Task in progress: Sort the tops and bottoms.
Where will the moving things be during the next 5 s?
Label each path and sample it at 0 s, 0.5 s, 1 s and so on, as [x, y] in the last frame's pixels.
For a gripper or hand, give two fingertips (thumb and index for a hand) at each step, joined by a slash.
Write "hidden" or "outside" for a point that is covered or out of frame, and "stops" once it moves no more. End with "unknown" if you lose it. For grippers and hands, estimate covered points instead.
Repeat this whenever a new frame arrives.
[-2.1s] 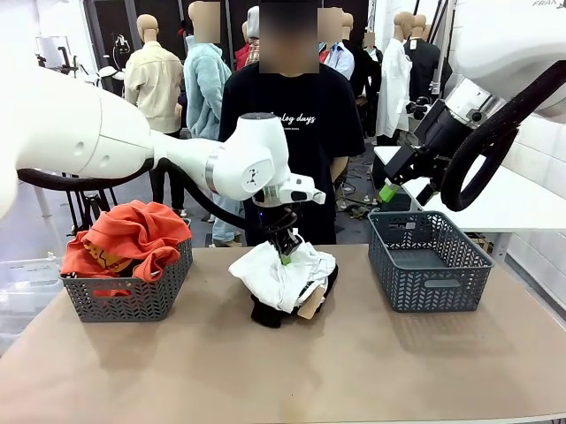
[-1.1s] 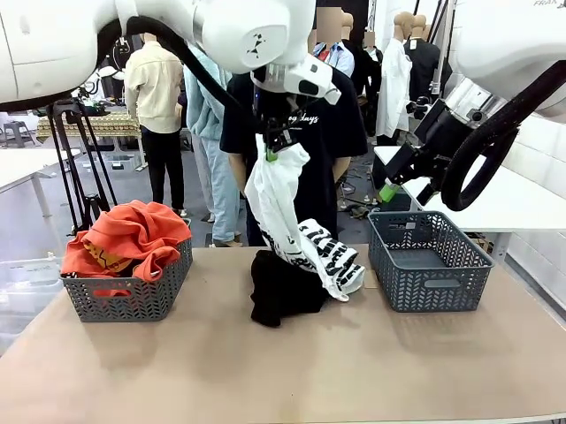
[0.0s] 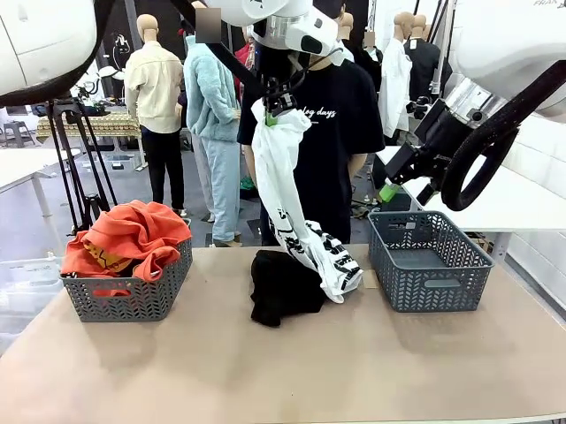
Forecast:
white shirt with black print: [295, 208] [295, 208] [295, 208] [295, 208] [295, 208] [293, 205] [281, 190] [153, 166] [169, 184] [101, 159] [50, 143]
hand on the left: outside [249, 236]/[241, 243] [192, 190]/[181, 194] [147, 148]/[137, 157] [149, 163]/[139, 182] [150, 163]/[140, 183] [144, 160]/[134, 178] outside outside outside [153, 151]/[147, 167]
robot's left gripper: [271, 124]/[270, 122] [271, 124]/[270, 122] [271, 124]/[270, 122] [271, 124]/[270, 122] [271, 124]/[270, 122] [271, 124]/[270, 122] [246, 91]/[245, 89] [148, 2]/outside [173, 27]/[171, 25] outside outside

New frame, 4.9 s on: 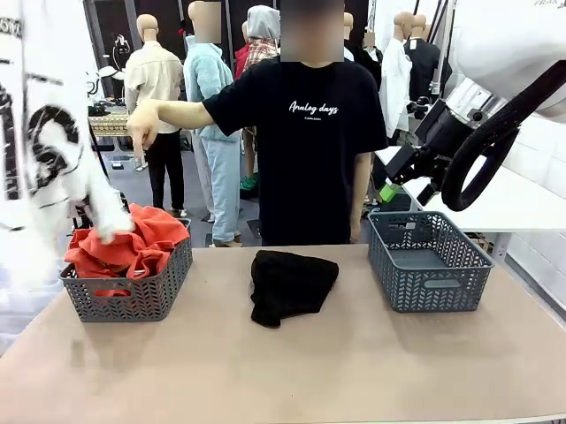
white shirt with black print: [46, 140] [65, 156] [84, 172] [103, 188] [104, 196] [105, 223] [104, 237] [103, 246] [102, 254] [100, 259] [101, 261]
hand on the left: [146, 146]/[140, 163] [183, 174]/[178, 187] [220, 202]/[216, 212] [257, 231]/[255, 237] [260, 230]/[258, 237] outside outside outside outside outside outside
robot's left gripper: outside [89, 0]/outside outside [125, 54]/[123, 52] [125, 53]/[122, 51] [116, 128]/[114, 128] [131, 151]/[129, 151] [138, 192]/[136, 191] [141, 236]/[139, 237] [137, 251]/[134, 251] [141, 254]/[138, 255]

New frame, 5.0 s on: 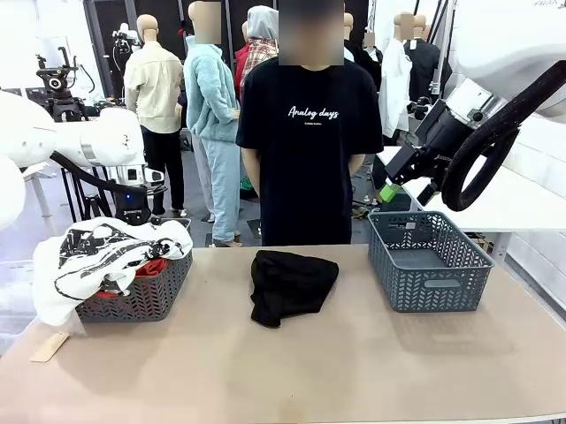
robot's left gripper: [141, 254]/[138, 255] [147, 239]/[131, 241] [152, 228]/[120, 232] [152, 217]/[116, 222] [153, 220]/[117, 224] [153, 220]/[117, 224] [153, 220]/[117, 224] [153, 220]/[117, 224] [153, 219]/[117, 223] [144, 164]/[107, 171] [111, 169]/[74, 178]

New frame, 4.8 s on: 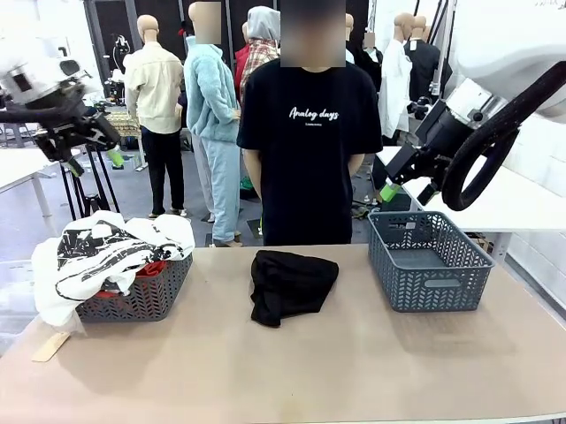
robot's left gripper: [121, 164]/[85, 173] [112, 172]/[74, 181] [113, 154]/[77, 152] [100, 167]/[66, 162] stops
robot's right gripper: [420, 203]/[385, 198] [420, 203]/[385, 198] [420, 203]/[385, 198] [420, 203]/[385, 198] [419, 201]/[385, 197] [352, 179]/[326, 184] [311, 210]/[293, 219] [310, 207]/[292, 216] [288, 242]/[275, 260] [290, 255]/[278, 272] [288, 266]/[276, 283]

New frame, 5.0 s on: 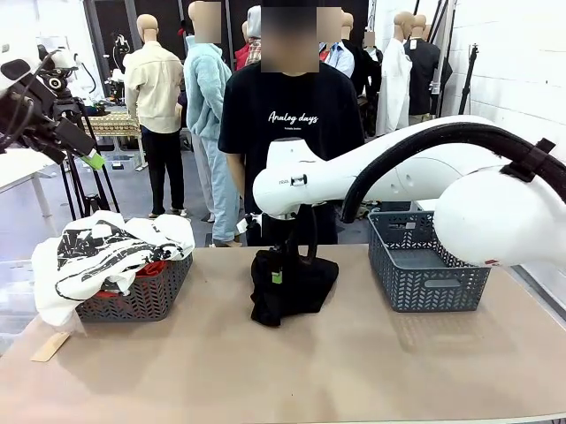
black shorts: [290, 285] [290, 285] [290, 285] [290, 285] [291, 285] [293, 283] [303, 269] [309, 257] [305, 250] [306, 241] [304, 224]
robot's right gripper: [288, 266]/[276, 283] [287, 272]/[275, 289] [286, 280]/[280, 288] [286, 283]/[285, 284] [287, 280]/[286, 281] [289, 280]/[288, 281] [312, 218]/[312, 219] [314, 182]/[313, 183] [315, 185]/[314, 187] [317, 163]/[316, 164] [314, 133]/[314, 134]

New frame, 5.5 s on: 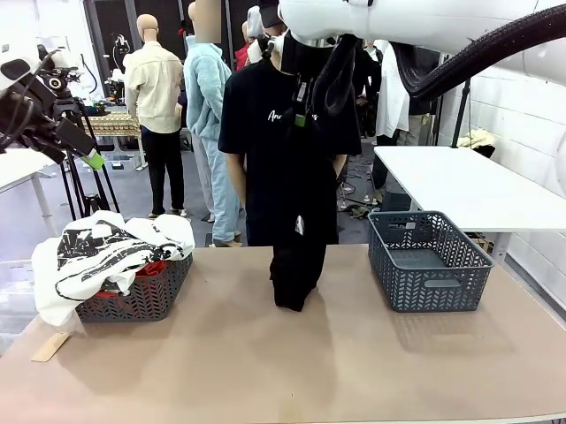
black shorts: [302, 208] [303, 203] [303, 199] [304, 195] [304, 195] [304, 195] [305, 194] [346, 163] [405, 129] [424, 125] [411, 129]
hand on the right: outside outside outside [408, 195]/[418, 200] [417, 177]/[428, 192] [413, 184]/[423, 203] [412, 181]/[421, 201] [413, 176]/[421, 196] [416, 172]/[422, 191] outside outside
robot's right gripper: [301, 120]/[300, 122] [305, 104]/[305, 106] [304, 103]/[304, 105] [304, 103]/[304, 105] [304, 103]/[304, 105] [304, 103]/[304, 105] [304, 103]/[304, 105] [349, 49]/[348, 51] outside outside [436, 6]/[435, 8]

